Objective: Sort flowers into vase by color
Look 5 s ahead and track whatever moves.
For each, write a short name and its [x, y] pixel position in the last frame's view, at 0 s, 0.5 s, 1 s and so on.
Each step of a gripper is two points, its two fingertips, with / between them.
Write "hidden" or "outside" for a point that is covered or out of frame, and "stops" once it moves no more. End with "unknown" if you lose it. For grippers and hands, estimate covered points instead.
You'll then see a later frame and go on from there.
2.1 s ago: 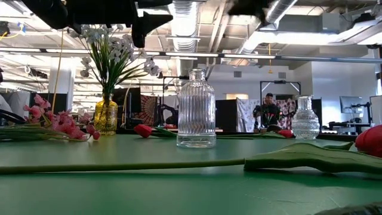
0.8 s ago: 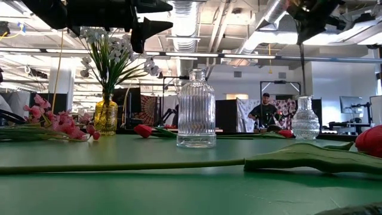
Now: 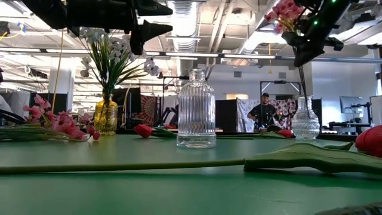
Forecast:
pink flower sprig: [293, 54] [290, 63] [289, 68] stops
robot's left gripper: [173, 27]/[173, 13] [173, 27]/[173, 13] [173, 27]/[173, 13] [173, 30]/[173, 16] [171, 38]/[170, 25] [171, 36]/[168, 23] [171, 41]/[170, 29] [170, 43]/[171, 32] [170, 45]/[171, 34] stops
robot's right gripper: [294, 65]/[296, 65] [292, 70]/[304, 72] [299, 70]/[311, 78] [294, 45]/[312, 59] [342, 16]/outside [379, 76]/outside outside outside outside outside [279, 3]/[278, 4]

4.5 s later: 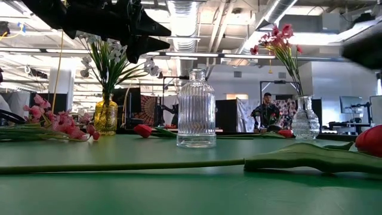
pink flower sprig: hidden hidden [276, 19] [295, 27] [304, 34] [316, 39] [321, 44] [320, 49] [318, 56] [317, 60] [317, 64]
robot's left gripper: [170, 46]/[171, 35] [169, 46]/[171, 33] [169, 47]/[171, 34] [167, 52]/[171, 40] [166, 54]/[170, 43] stops
robot's right gripper: outside [279, 3]/[278, 4] [251, 0]/outside [277, 33]/[277, 32] [302, 42]/[301, 41] [313, 40]/[313, 40] [322, 41]/[321, 41] [319, 51]/[318, 51] [318, 54]/[317, 54] [316, 55]/[314, 55] [317, 58]/[311, 57]

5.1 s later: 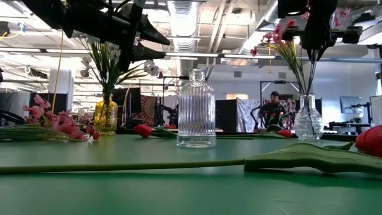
pink flower sprig: [41, 126] [41, 126] [41, 126] [41, 126] [41, 126] [41, 126] [41, 126] [49, 115] [70, 88] [100, 42] hidden
robot's left gripper: [165, 56]/[170, 44] [165, 56]/[170, 44] [165, 56]/[170, 44] [168, 51]/[171, 38] [124, 80]/[127, 64] [10, 81]/[18, 71] outside outside outside [51, 57]/[51, 57] [122, 9]/[122, 9]
robot's right gripper: [318, 58]/[311, 57] [322, 66]/[309, 63] [320, 71]/[309, 69] [277, 35]/[272, 42] outside [239, 6]/[229, 20] outside/[214, 12] outside/[219, 10] outside outside outside

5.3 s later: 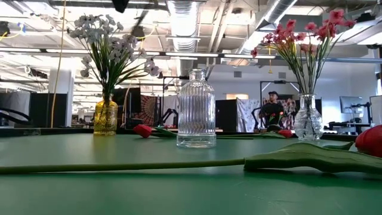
pink flower sprig: hidden [175, 3] [218, 3] [249, 3] [249, 3] [250, 4] [257, 6] [275, 13] [291, 27] [285, 37] [280, 40]
robot's left gripper: outside outside outside outside outside outside outside [228, 1]/outside [228, 8]/outside [227, 11]/outside [227, 11]/outside
robot's right gripper: outside outside outside outside outside outside outside [271, 15]/[271, 16] [292, 38]/[293, 38] [296, 46]/[296, 45] [279, 47]/[279, 47]

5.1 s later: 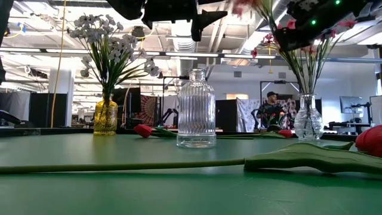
pink flower sprig: [291, 67] [291, 67] [295, 65] [300, 64] [302, 64] [298, 67] [297, 67] stops
pink flower sprig: [279, 39] [279, 50] [286, 56] [295, 60] [298, 63] [290, 67] [286, 67] stops
round clear textured glass vase: [308, 119] [306, 119] [312, 118] [317, 118] stops
robot's left gripper: [227, 11]/outside [227, 14]/outside [228, 15]/[228, 0] [228, 16]/[229, 2] [229, 16]/[230, 1] [230, 15]/[231, 1] [228, 24]/[230, 11] [228, 27]/[230, 14] [214, 60]/[217, 55] [200, 88]/[202, 88] [204, 121]/[205, 122]
robot's right gripper: [279, 49]/[280, 49] [281, 62]/[281, 62] [290, 70]/[291, 69] [299, 72]/[300, 71] [303, 73]/[306, 73] [295, 73]/[307, 71] [291, 73]/[305, 70] [279, 64]/[287, 65] [273, 43]/[278, 51] [272, 42]/[278, 52] [264, 47]/[272, 57]

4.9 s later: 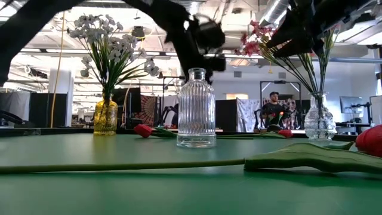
red tulip: [185, 133] [185, 133] [185, 133] [184, 133] [181, 130] [174, 108] [167, 75] [165, 64] [167, 62] [169, 59] [169, 61]
robot's left gripper: [208, 110]/[209, 111] [201, 131]/[202, 133] [191, 134]/[190, 136] [181, 136]/[179, 137] [169, 138]/[168, 138] [174, 104]/[175, 104] [163, 76]/[163, 75] [159, 64]/[160, 64] [161, 63]/[161, 62] [161, 58]/[162, 58] [163, 63]/[162, 53]
robot's right gripper: [266, 46]/[273, 56] [262, 48]/[270, 58] [262, 48]/[270, 58] [262, 48]/[270, 58] [262, 48]/[269, 58] [258, 37]/[261, 47] [236, 29]/[236, 25] [212, 61]/[212, 52] [212, 80]/[210, 70] [213, 78]/[212, 76] [212, 77]/[212, 77]

